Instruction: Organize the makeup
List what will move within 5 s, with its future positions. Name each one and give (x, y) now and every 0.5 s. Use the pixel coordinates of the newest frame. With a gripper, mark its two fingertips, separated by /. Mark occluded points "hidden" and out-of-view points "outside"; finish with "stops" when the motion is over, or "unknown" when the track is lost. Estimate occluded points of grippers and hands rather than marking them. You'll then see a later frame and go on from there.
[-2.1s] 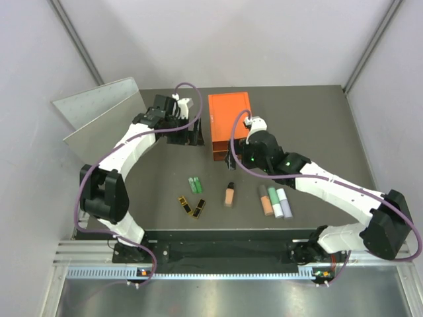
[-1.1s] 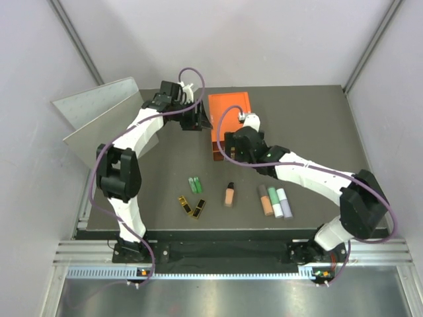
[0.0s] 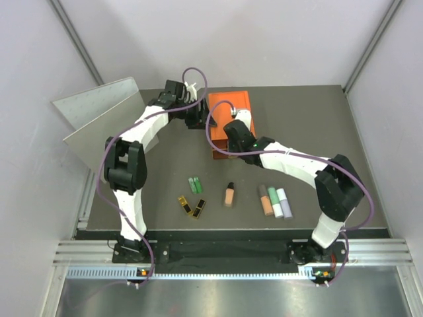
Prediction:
clear drawer with gold handle: (232, 129) (232, 130) (235, 136) (236, 148) (237, 157) stops
robot's right gripper: (232, 145)/(236, 145) (230, 145)/(237, 145) (233, 153)/(240, 152) (235, 166)/(243, 165) (236, 175)/(243, 175) (233, 179)/(245, 178) (236, 188)/(256, 184) (265, 204)/(285, 204) (285, 197)/(305, 203) (279, 197)/(296, 200) (279, 194)/(293, 196)

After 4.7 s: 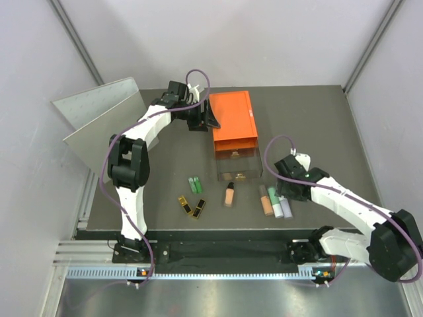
lavender tube with white cap: (284, 203) (283, 202) (283, 193) (284, 176) (276, 152) (259, 149) (246, 151) (243, 156) (240, 160) stops
peach tube with grey cap: (265, 200) (263, 200) (256, 200) (250, 199) (255, 199) (264, 200) (269, 201) (264, 201) stops
robot's right gripper: (281, 193)/(295, 196) (279, 194)/(289, 196) (280, 195)/(285, 195) (284, 166)/(289, 168) (275, 140)/(280, 140) (253, 133)/(258, 134) (243, 141)/(248, 140) (237, 150)/(242, 149) (229, 155)/(241, 152) (231, 154)/(241, 151) (258, 156)/(278, 156)

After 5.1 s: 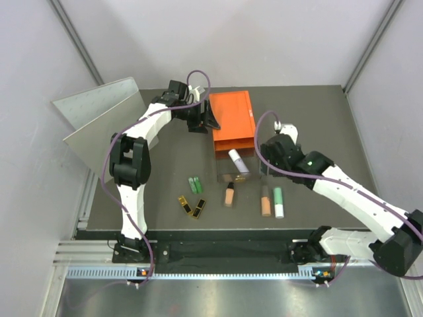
mint green tube with white cap: (279, 202) (278, 202) (279, 199) (276, 176) (265, 149) (251, 152) (244, 156) (247, 159) stops
robot's right gripper: (263, 166)/(283, 167) (272, 193)/(286, 195) (274, 199)/(281, 200) (275, 170)/(282, 171) (264, 143)/(271, 143) (243, 146)/(250, 144) (241, 152)/(247, 149) (242, 158)/(251, 154) (241, 154)/(255, 148) (268, 146)/(284, 147) (268, 183)/(279, 185)

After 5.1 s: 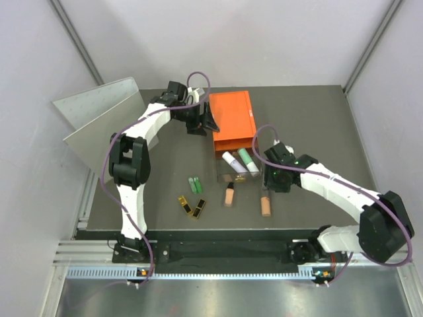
peach tube with grey cap: (265, 201) (264, 201) (263, 201) (274, 203) (272, 160) (270, 132) (243, 140) (228, 152) (222, 160) (220, 163) (220, 164)
robot's right gripper: (265, 188)/(275, 189) (260, 198)/(266, 199) (261, 198)/(267, 199) (270, 198)/(276, 199) (272, 153)/(278, 153) (270, 128)/(276, 128) (241, 136)/(247, 135) (225, 150)/(230, 149) (218, 160)/(223, 159) (220, 159)/(230, 157) (227, 146)/(241, 144)

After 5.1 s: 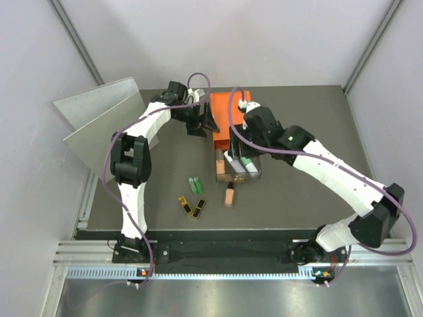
foundation bottle with black cap: (229, 195) (229, 195) (229, 195) hidden hidden hidden hidden hidden hidden hidden (240, 155)
robot's right gripper: (229, 153)/(243, 150) (222, 196)/(235, 191) (225, 205)/(237, 200) (222, 206)/(234, 202) (223, 202)/(229, 199) (223, 200)/(229, 196) (217, 174)/(223, 170) (243, 160)/(249, 157) (242, 161)/(248, 158) (235, 155)/(251, 149) (248, 149)/(250, 149)

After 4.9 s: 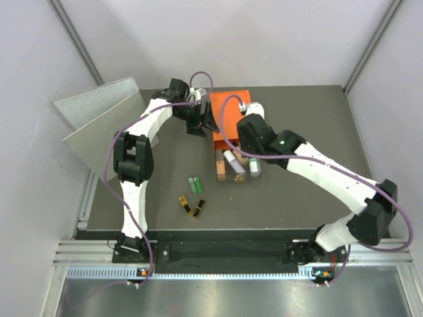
clear drawer with gold handle: (237, 161) (237, 161) (237, 160) (237, 156) (236, 143) (234, 131) (233, 127) stops
lavender tube with white cap: (235, 162) (235, 162) (234, 162) (233, 160) (232, 147) hidden hidden hidden hidden hidden hidden
mint green tube with white cap: (253, 163) (253, 163) (253, 162) (253, 158) (250, 145) hidden hidden hidden hidden hidden hidden
peach tube with grey cap: (220, 165) (220, 165) (220, 165) (220, 162) (219, 147) hidden hidden hidden hidden hidden hidden
robot's right gripper: (244, 147)/(252, 146) (248, 176)/(248, 176) (245, 188)/(245, 188) (248, 180)/(248, 180) (243, 164)/(243, 164) (240, 144)/(240, 144) (239, 151)/(240, 151) (236, 167)/(252, 169) (232, 165)/(248, 166) (225, 156)/(242, 154) (229, 154)/(239, 153)

